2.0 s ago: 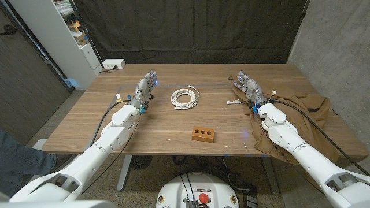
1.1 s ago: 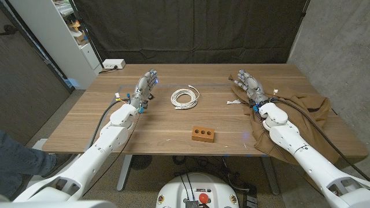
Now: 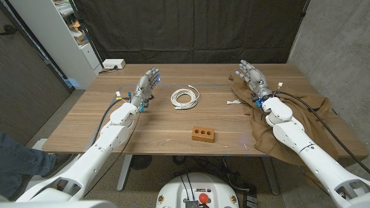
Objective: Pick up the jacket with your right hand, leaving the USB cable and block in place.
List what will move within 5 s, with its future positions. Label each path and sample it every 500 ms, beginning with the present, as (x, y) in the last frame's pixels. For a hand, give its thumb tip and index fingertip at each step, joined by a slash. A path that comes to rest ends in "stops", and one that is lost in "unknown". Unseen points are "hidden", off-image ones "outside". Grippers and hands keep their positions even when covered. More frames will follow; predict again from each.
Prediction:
right robot hand: (240, 66)/(242, 61) (240, 62)/(242, 57) (241, 59)/(242, 54) (242, 56)/(243, 51) (242, 53)/(243, 48) (243, 52)/(244, 47) (245, 50)/(246, 45) (247, 49)/(247, 44) (249, 48)/(250, 43) (251, 48)/(251, 43) (252, 49)/(252, 43)

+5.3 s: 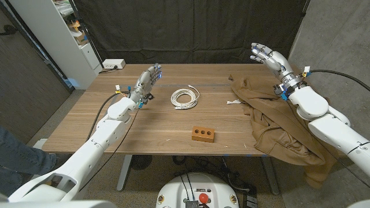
right robot hand: (253, 50)/(252, 44) (254, 52)/(254, 45) (256, 53)/(256, 45) (257, 54)/(258, 47) (259, 57)/(260, 48) (259, 59)/(261, 50) (259, 61)/(261, 51) (260, 63)/(262, 53) (262, 65)/(264, 54) (264, 69)/(266, 57) (265, 73)/(267, 60)

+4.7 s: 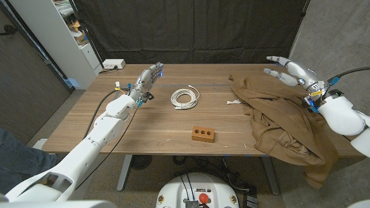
right robot hand: (264, 70)/(267, 58) (266, 74)/(267, 61) (267, 78)/(269, 63) (268, 82)/(269, 66) (268, 87)/(270, 70) (269, 92)/(271, 72) (271, 95)/(272, 73) (273, 98)/(274, 75) (275, 101)/(276, 78) (277, 104)/(279, 83) (279, 108)/(281, 87)

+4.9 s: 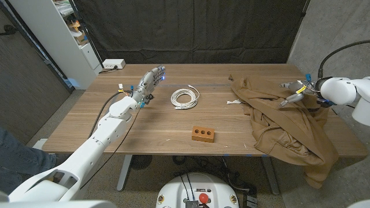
right robot hand: (279, 107)/(280, 86) (278, 112)/(281, 91) (277, 113)/(280, 93) (275, 115)/(278, 95) (274, 117)/(277, 98) (273, 120)/(277, 101) (272, 121)/(276, 102) (272, 121)/(274, 103) (272, 121)/(273, 104) (271, 120)/(271, 103) (271, 117)/(271, 101)

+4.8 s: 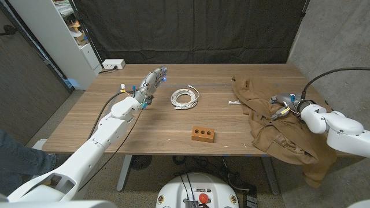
brown jacket: (288, 126) (288, 125) (287, 123) (287, 122) (288, 120) (289, 119) (291, 116) (294, 112) (296, 108) (297, 102) (301, 94)
right robot hand: (271, 120)/(271, 103) (273, 113)/(272, 99) (275, 108)/(273, 96) (277, 104)/(275, 92) (279, 99)/(276, 88) (281, 94)/(278, 83) (285, 87)/(282, 77) (290, 81)/(287, 70) (296, 73)/(291, 62) (302, 64)/(296, 54) (309, 53)/(302, 42)

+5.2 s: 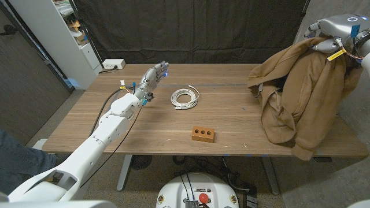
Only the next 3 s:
brown jacket: (303, 91) (304, 83) (306, 75) (310, 66) (313, 61) (309, 60) (307, 60)
right robot hand: (312, 47)/(305, 37) (320, 35)/(313, 24) (330, 23)/(322, 10) (341, 8)/(332, 0) outside outside outside

